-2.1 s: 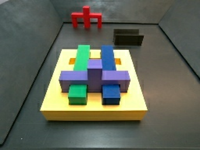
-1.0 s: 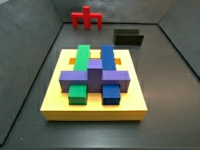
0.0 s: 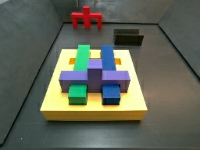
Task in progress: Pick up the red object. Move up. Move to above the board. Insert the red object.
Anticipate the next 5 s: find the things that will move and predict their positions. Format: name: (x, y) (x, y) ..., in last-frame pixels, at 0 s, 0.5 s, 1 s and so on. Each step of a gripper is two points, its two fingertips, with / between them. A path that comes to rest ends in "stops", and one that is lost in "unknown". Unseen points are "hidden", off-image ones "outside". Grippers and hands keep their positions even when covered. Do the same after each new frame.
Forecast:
red three-pronged block: (87, 17) (87, 17) (86, 17) (86, 17) (85, 17) (85, 17) (85, 9) hidden hidden hidden hidden
robot gripper: (78, 7)/(95, 8) (77, 10)/(94, 10) (79, 11)/(92, 11) (82, 10)/(90, 11) (81, 11)/(89, 11) (81, 11)/(88, 11) (81, 3)/(88, 3) outside outside outside outside

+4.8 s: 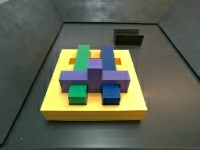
red three-pronged block: hidden (95, 1) (93, 2) (92, 16) (95, 28) (97, 36) (96, 40) (95, 43) (94, 45) (96, 46) (95, 46)
robot gripper: outside outside outside (83, 6)/(100, 6) (87, 17)/(103, 17) (89, 26)/(105, 26) (89, 30)/(105, 31) (88, 33)/(103, 34) (87, 35)/(102, 36) (88, 37)/(103, 38) (88, 37)/(103, 38)

